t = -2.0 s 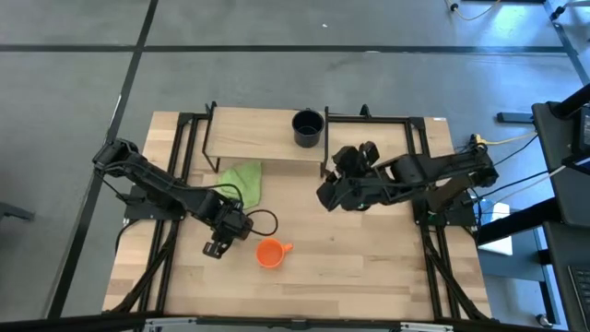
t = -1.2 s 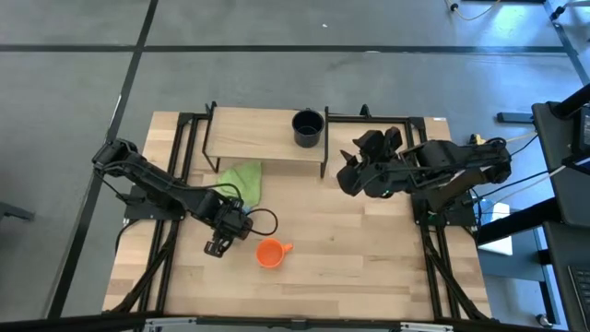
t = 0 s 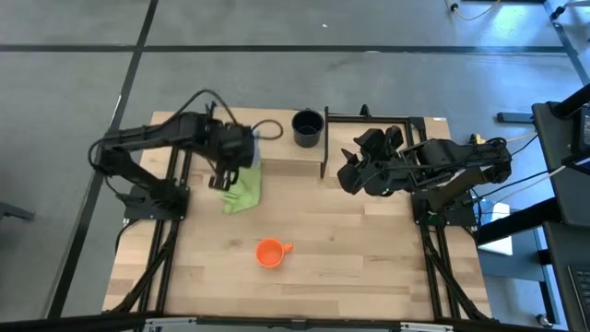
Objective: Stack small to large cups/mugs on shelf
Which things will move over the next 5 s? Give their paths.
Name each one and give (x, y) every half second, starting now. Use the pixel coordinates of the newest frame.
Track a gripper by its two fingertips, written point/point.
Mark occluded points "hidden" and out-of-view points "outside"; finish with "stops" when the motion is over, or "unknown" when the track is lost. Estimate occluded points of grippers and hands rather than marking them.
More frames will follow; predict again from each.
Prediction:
light blue mug: (248, 151) hidden (259, 124) (260, 128) stops
robot's left gripper: (239, 163)/(239, 164) (252, 142)/(251, 142) (257, 137)/(257, 137) (258, 138)/(258, 139) (259, 136)/(259, 139) (258, 140)/(258, 142) (261, 139)/(261, 141) (260, 136)/(260, 139) (260, 144)/(260, 148) (251, 175)/(251, 178) (231, 217)/(231, 221)
robot's right gripper: (342, 151)/(354, 141) (344, 146)/(355, 137) (344, 146)/(356, 136) (344, 146)/(356, 136) (344, 145)/(356, 136) (348, 146)/(360, 137) (348, 145)/(360, 136) (349, 144)/(361, 135) (349, 144)/(361, 136) (322, 171)/(332, 162) (290, 207)/(299, 198)

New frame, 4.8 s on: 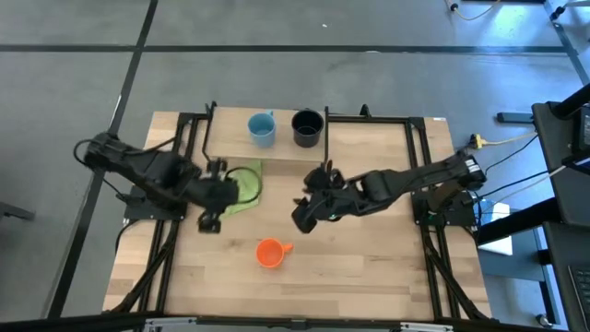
orange mug: (271, 253) (271, 253) (271, 253) (271, 253) (271, 253) (271, 252) (270, 251) (265, 238) (251, 209) (238, 180) (229, 153)
robot's left gripper: (233, 199)/(233, 203) (238, 247)/(237, 251) (255, 259)/(253, 262) (258, 258)/(255, 263) (260, 260)/(257, 266) (262, 260)/(259, 265) (262, 260)/(259, 265) (261, 258)/(260, 260) (258, 250)/(258, 250) (244, 199)/(244, 199) (222, 160)/(222, 160)
robot's right gripper: (295, 200)/(304, 190) (303, 201)/(311, 190) (323, 189)/(331, 178) (329, 187)/(338, 176) (341, 174)/(350, 164) (342, 173)/(352, 162) (344, 172)/(354, 162) (344, 172)/(354, 161) (344, 172)/(354, 161) (345, 171)/(355, 160) (350, 167)/(360, 157)

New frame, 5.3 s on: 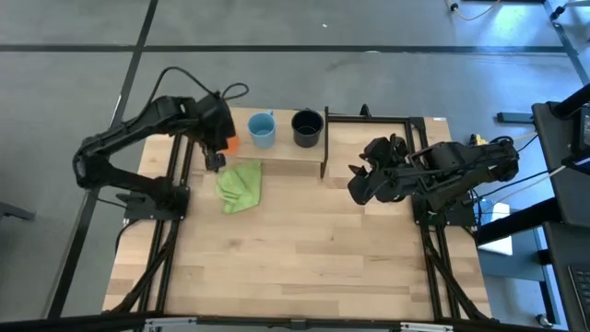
robot's left gripper: (227, 148)/(227, 148) (229, 141)/(229, 141) (230, 141)/(230, 143) (229, 132)/(230, 136) (222, 134)/(221, 139) (192, 144)/(191, 148) (209, 160)/(209, 164) (224, 188)/(223, 191) (228, 203)/(228, 205) stops
robot's right gripper: (350, 167)/(360, 157) (348, 167)/(359, 158) (349, 165)/(360, 156) (351, 163)/(362, 154) (324, 169)/(332, 156) (364, 152)/(369, 145) (388, 149)/(392, 145) (382, 160)/(386, 155) (369, 177)/(372, 175) (365, 188)/(368, 184) (363, 193)/(367, 189)

